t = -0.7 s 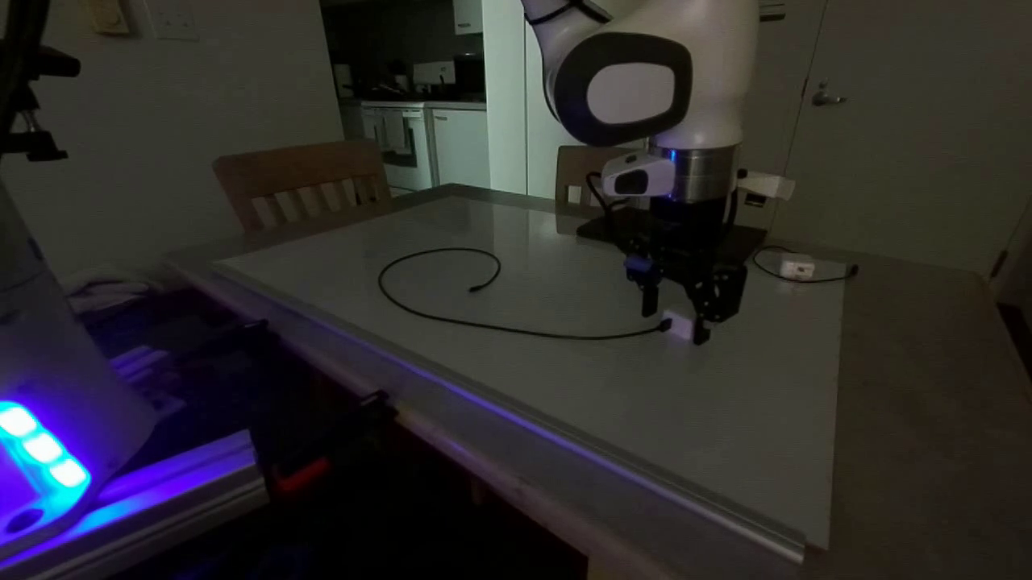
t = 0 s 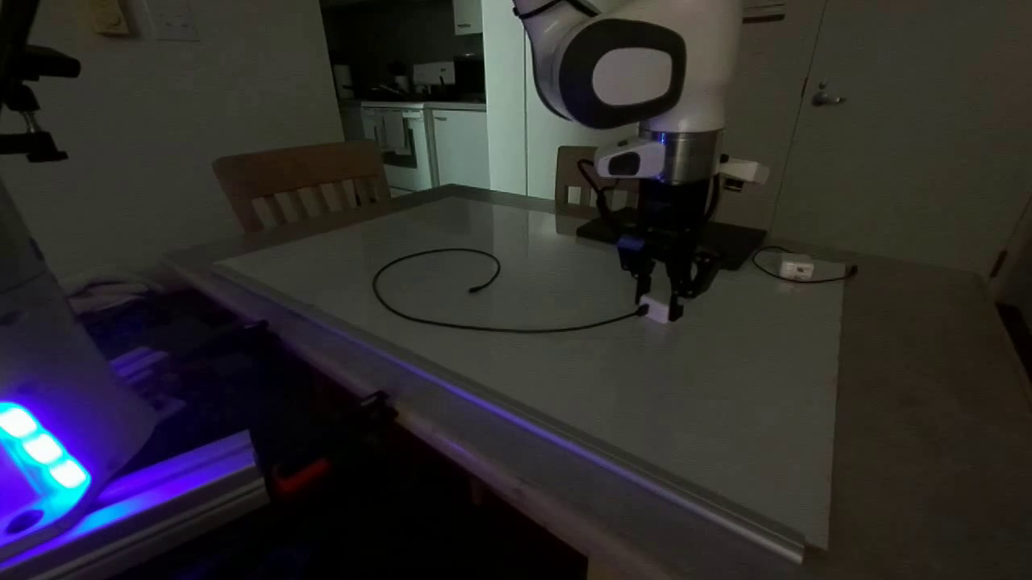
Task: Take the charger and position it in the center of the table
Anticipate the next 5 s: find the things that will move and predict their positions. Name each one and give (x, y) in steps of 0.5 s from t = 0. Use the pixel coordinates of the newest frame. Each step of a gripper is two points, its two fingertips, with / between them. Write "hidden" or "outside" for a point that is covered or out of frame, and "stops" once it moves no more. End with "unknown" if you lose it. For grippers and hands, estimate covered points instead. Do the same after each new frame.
white charger with black cable: (655, 308) (627, 294) (600, 281) (572, 269) (546, 259) (522, 249) (513, 238) (510, 238) (506, 238) (500, 236) (493, 234)
gripper: (645, 304)/(675, 317) (600, 280)/(630, 287) (600, 276)/(629, 283) (537, 262)/(564, 266) (514, 255)/(541, 257) (510, 248)/(536, 247) (500, 242)/(521, 239) (504, 240)/(519, 234) (503, 243)/(517, 237) (506, 238)/(512, 231) (494, 236)/(497, 228)

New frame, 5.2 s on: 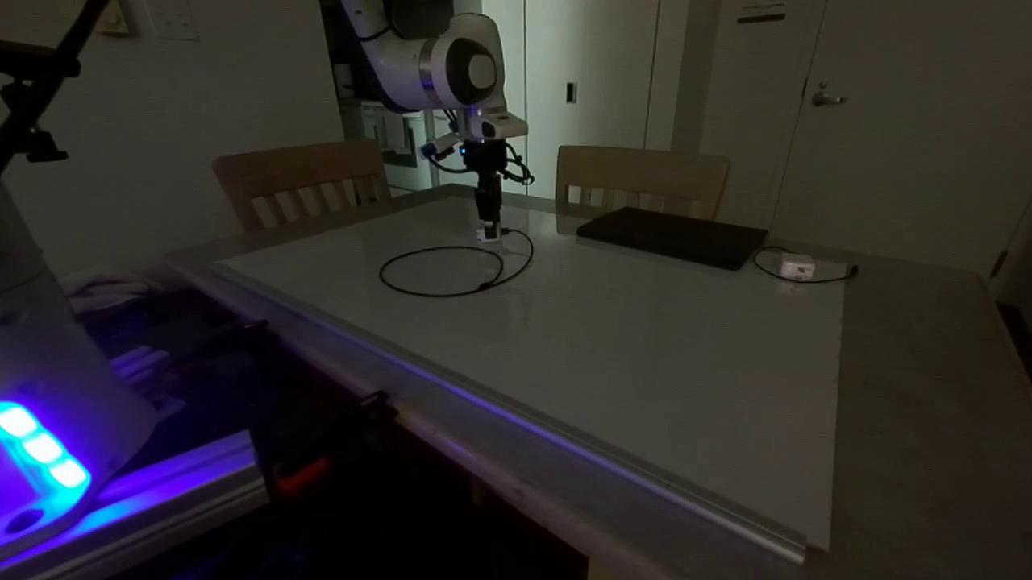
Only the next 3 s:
white charger with black cable: (490, 234) (485, 232) (477, 229) (464, 227) (454, 227) (448, 229) (442, 231)
gripper: (493, 236)/(496, 229) (487, 232)/(484, 227) (487, 231)/(483, 227) (476, 231)/(472, 225) (452, 226)/(449, 218) (443, 233)/(441, 225) (444, 233)/(441, 227)

